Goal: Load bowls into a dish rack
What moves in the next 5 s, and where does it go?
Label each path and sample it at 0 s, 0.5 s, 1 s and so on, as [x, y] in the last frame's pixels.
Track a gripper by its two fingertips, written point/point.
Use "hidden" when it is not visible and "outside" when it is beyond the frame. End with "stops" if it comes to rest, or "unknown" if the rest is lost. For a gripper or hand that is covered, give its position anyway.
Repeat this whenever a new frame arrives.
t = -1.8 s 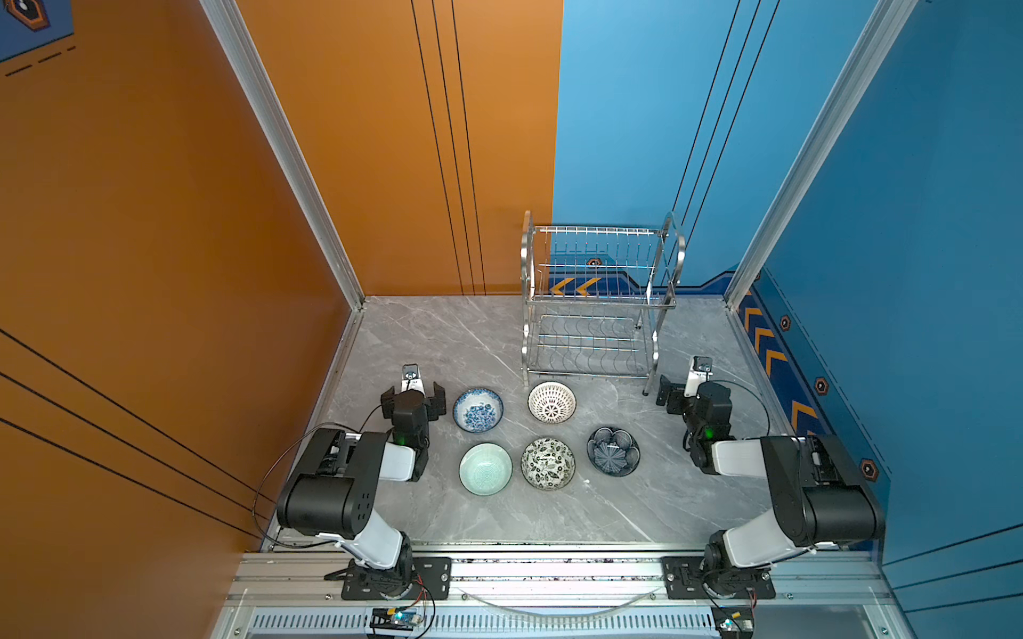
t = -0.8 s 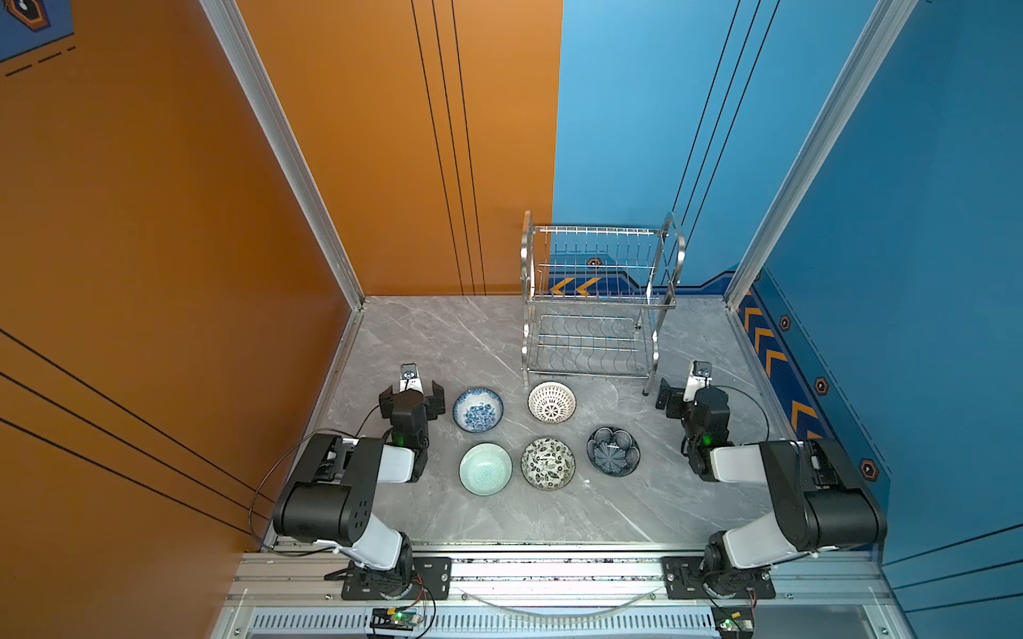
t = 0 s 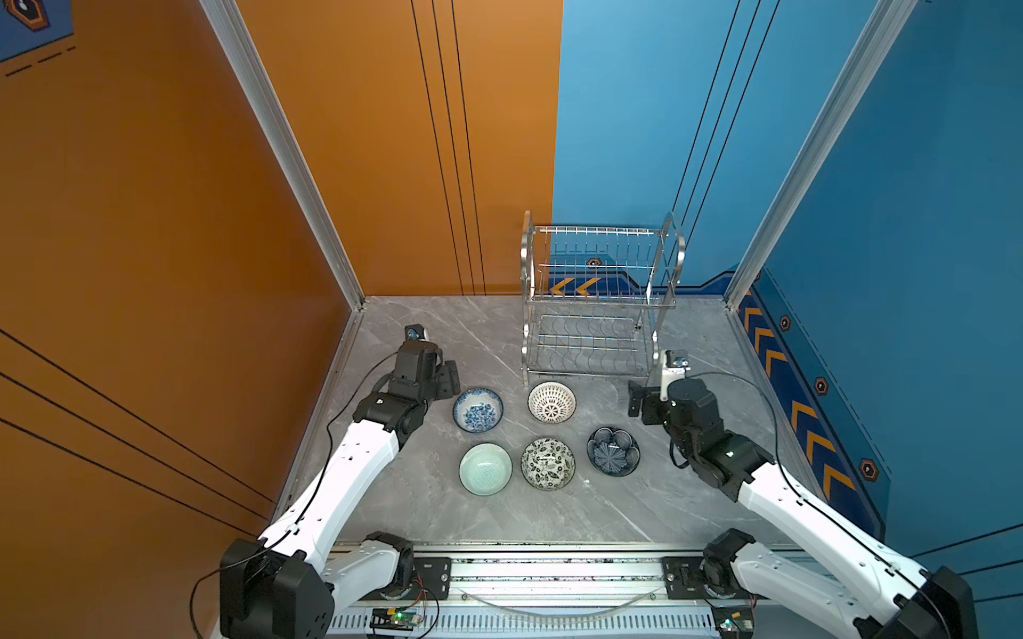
blue and white floral bowl: [478, 409] [478, 409] [478, 409] [478, 409] [479, 408] [481, 404] [484, 395] [492, 395] [506, 411] [514, 420] [516, 421]
robot's left gripper: [416, 375]/[451, 369] [436, 421]/[457, 414] [445, 418]/[460, 413] [451, 418]/[463, 414] [457, 419]/[463, 416] [460, 417]/[462, 416] [458, 411]/[461, 410] [467, 389]/[470, 389] [485, 405]/[488, 406] [491, 411]/[494, 412] [494, 414]/[497, 416]
robot's right gripper: [632, 383]/[676, 382] [576, 433]/[616, 414] [563, 446]/[601, 423] [559, 448]/[597, 424] [553, 451]/[590, 426] [552, 452]/[590, 426] [551, 451]/[588, 424] [549, 460]/[568, 430] [530, 466]/[539, 440] [515, 460]/[520, 440] [510, 459]/[514, 443]

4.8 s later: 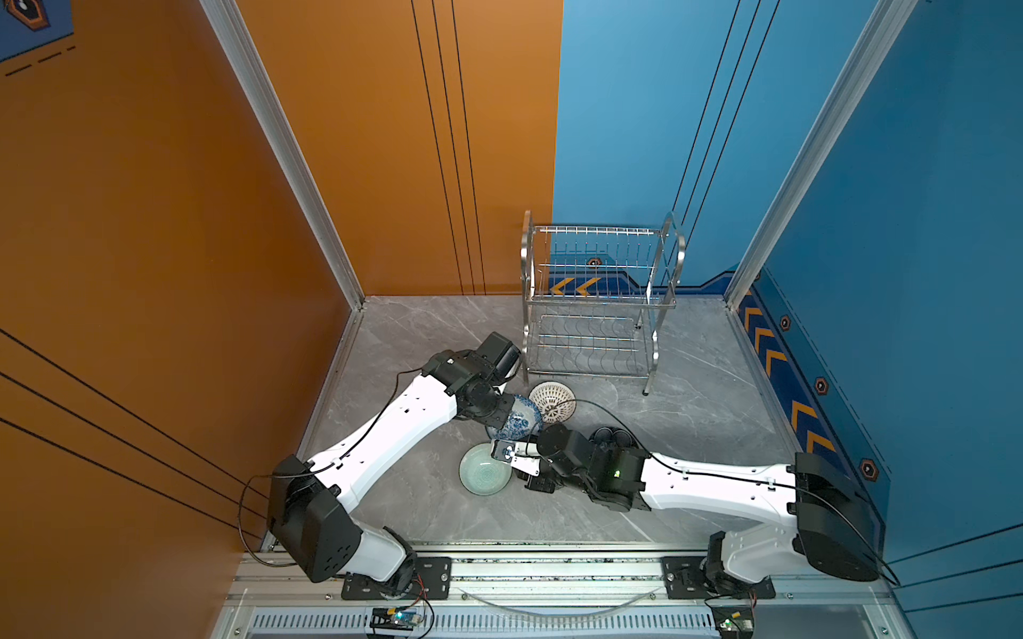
blue and white floral bowl: [515, 420] [518, 423] [519, 424] [523, 427] [529, 428] [550, 423] [556, 415] [556, 407] [555, 401] [551, 398] [548, 387]
robot's left gripper: [492, 412]/[495, 413] [497, 417]/[500, 418] [497, 416]/[500, 417] [495, 415]/[506, 419] [487, 408]/[503, 413] [458, 396]/[485, 400] [458, 410]/[495, 422] [455, 403]/[492, 418] [447, 396]/[482, 407] [450, 393]/[483, 404] [456, 395]/[488, 407]
robot's right gripper: [510, 460]/[515, 443] [508, 455]/[510, 445] [506, 454]/[507, 450] [511, 456]/[512, 452] [521, 459]/[522, 456] [538, 452]/[539, 449] [543, 441]/[544, 438] [542, 429]/[543, 427] [541, 417]/[543, 416] [541, 405]/[542, 404] [545, 384]/[546, 384]

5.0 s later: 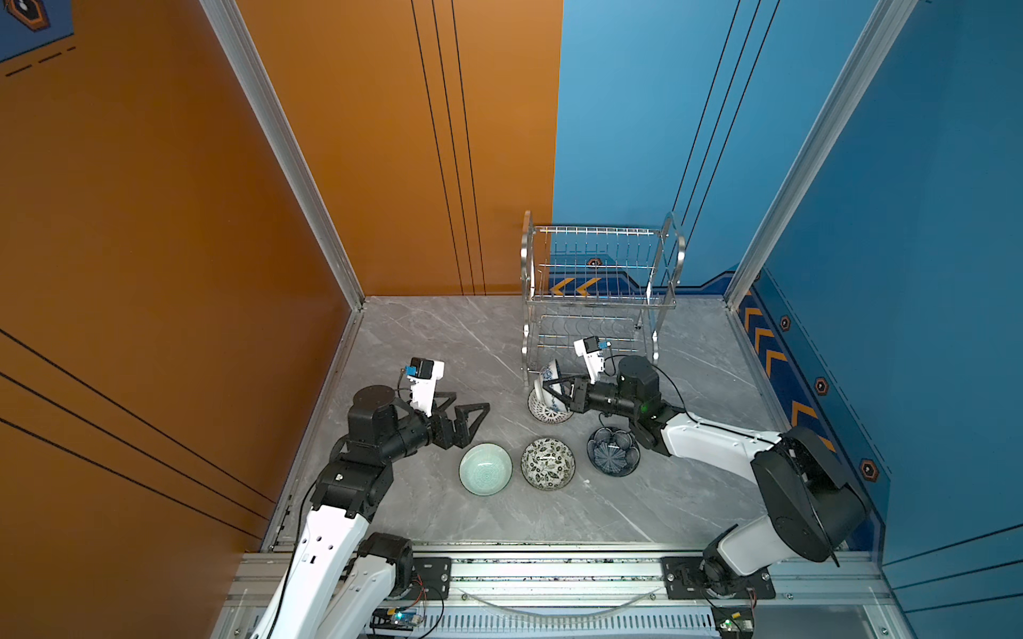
blue and white floral bowl: [548, 387] [548, 379] [550, 369] [553, 360] [554, 351] [552, 346] [550, 339] [547, 331] [545, 326] stops
robot's left gripper: [456, 395]/[488, 407] [456, 395]/[488, 407] [457, 395]/[488, 407] [467, 400]/[497, 413] [488, 404]/[519, 425] [491, 392]/[523, 415] [481, 389]/[515, 415] stops
robot's right gripper: [545, 384]/[546, 384] [547, 372]/[548, 372] [549, 352]/[550, 353] [554, 341]/[554, 342] [557, 333]/[558, 334] [553, 329]/[553, 330] [550, 322]/[551, 323] [549, 314]/[549, 316] [546, 309]/[546, 310] [547, 305]/[548, 307] [552, 302]/[552, 304]

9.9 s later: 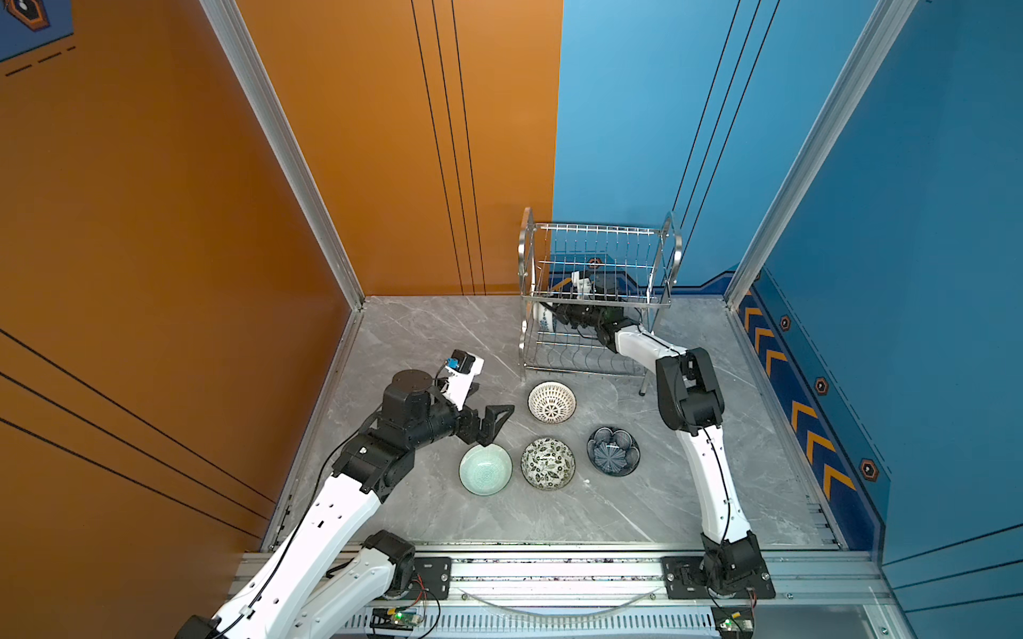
robot's left gripper: [479, 387]/[512, 408] [479, 387]/[512, 408] [479, 387]/[512, 408] [479, 387]/[512, 409] [479, 387]/[512, 409] [479, 387]/[512, 409] [479, 387]/[512, 409] [479, 387]/[512, 409] [469, 383]/[504, 399] [467, 381]/[501, 397] [442, 389]/[483, 399]
robot's right gripper: [542, 300]/[544, 303] [541, 301]/[545, 306] [542, 302]/[546, 308] [543, 303]/[548, 310] [545, 305]/[550, 312] [550, 306]/[554, 313] [556, 307]/[560, 314] [562, 314]/[565, 322] [567, 319]/[570, 327] [567, 331]/[570, 338] [560, 343]/[565, 350]

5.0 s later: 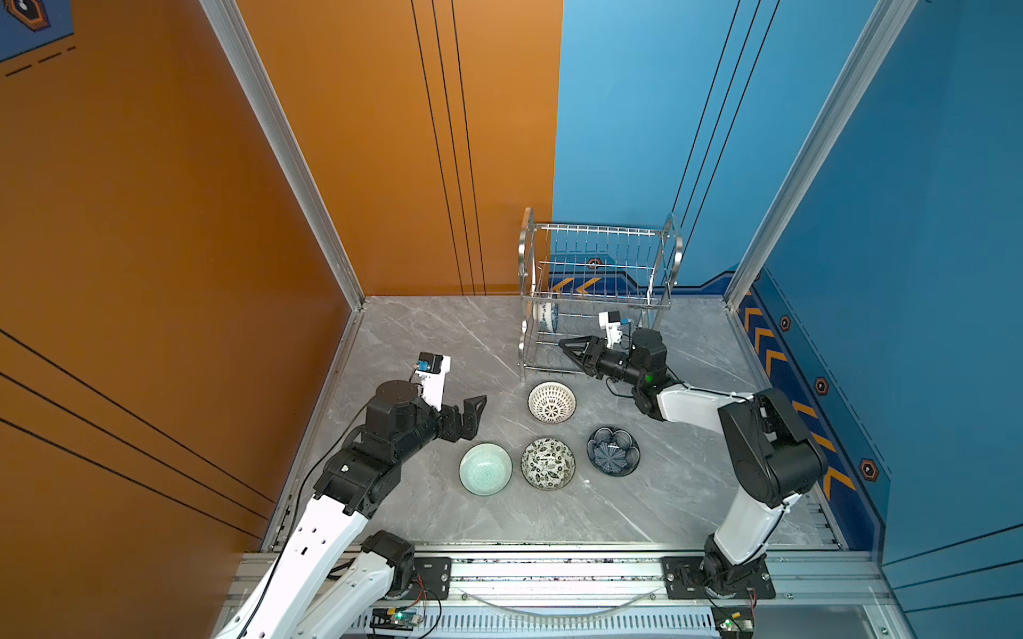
pale green bowl: [486, 468] [486, 468] [486, 468] [486, 468] [486, 468] [486, 468] [488, 464] [495, 456] [504, 455] stops
robot's left gripper: [444, 389]/[485, 399] [427, 408]/[469, 407] [432, 443]/[474, 435] [445, 470]/[476, 463] [452, 478]/[470, 472] [460, 473]/[468, 470] [465, 472]/[468, 472] [473, 450]/[476, 450] [481, 449]/[484, 450] [483, 448]/[486, 449] [492, 439]/[494, 441]
robot's right gripper: [561, 342]/[565, 349] [556, 377]/[569, 380] [549, 420]/[583, 396] [552, 461]/[583, 426] [547, 477]/[574, 439] [537, 481]/[561, 443] [536, 482]/[560, 443] [537, 487]/[554, 446] [522, 494]/[527, 458] [520, 487]/[518, 455] [522, 492]/[519, 461]

